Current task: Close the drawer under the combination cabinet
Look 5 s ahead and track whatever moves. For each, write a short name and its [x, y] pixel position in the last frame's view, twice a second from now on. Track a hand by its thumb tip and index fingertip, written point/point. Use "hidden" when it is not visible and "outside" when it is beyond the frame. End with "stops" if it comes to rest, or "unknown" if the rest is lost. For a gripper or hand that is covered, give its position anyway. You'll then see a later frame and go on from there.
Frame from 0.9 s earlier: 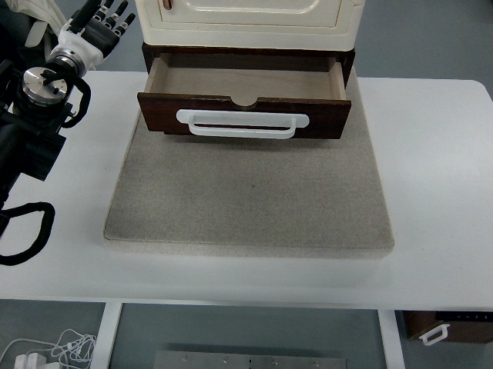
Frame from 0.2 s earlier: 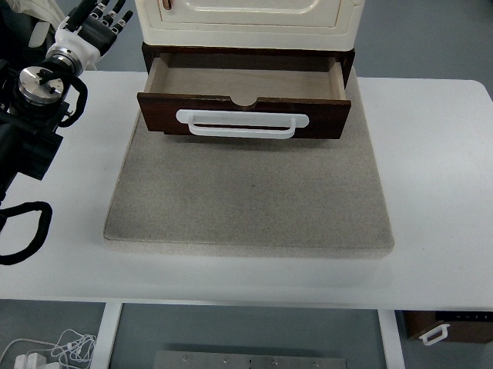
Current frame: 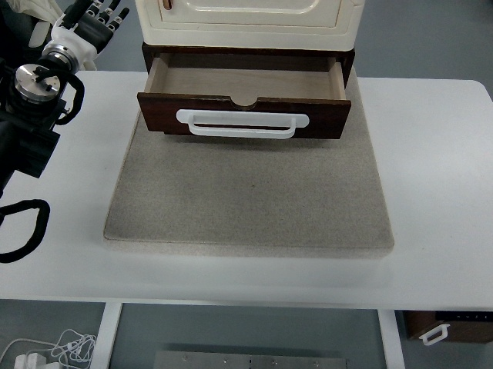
black and white robot hand: [87, 0]/[101, 0] outside outside outside outside outside [344, 126]/[402, 22] [310, 200]/[365, 123] [271, 251]/[321, 199] [250, 232]/[291, 186] [246, 202]/[281, 157]

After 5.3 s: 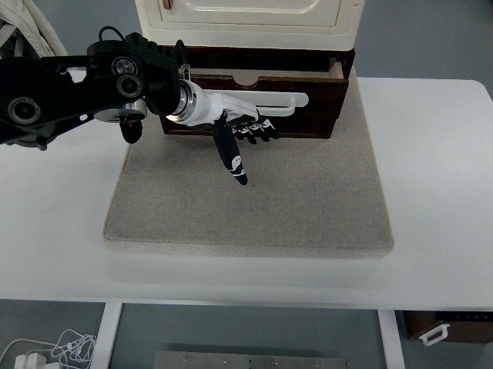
dark wooden drawer with white handle: [246, 86] [247, 79] [247, 77] stops
black and white robot hand: [245, 184]/[277, 138] [238, 163]/[265, 117] [232, 152]/[255, 106] [233, 155]/[260, 108] [276, 92]/[309, 61] [328, 12]/[370, 0] outside outside outside outside [65, 0]/[80, 0]

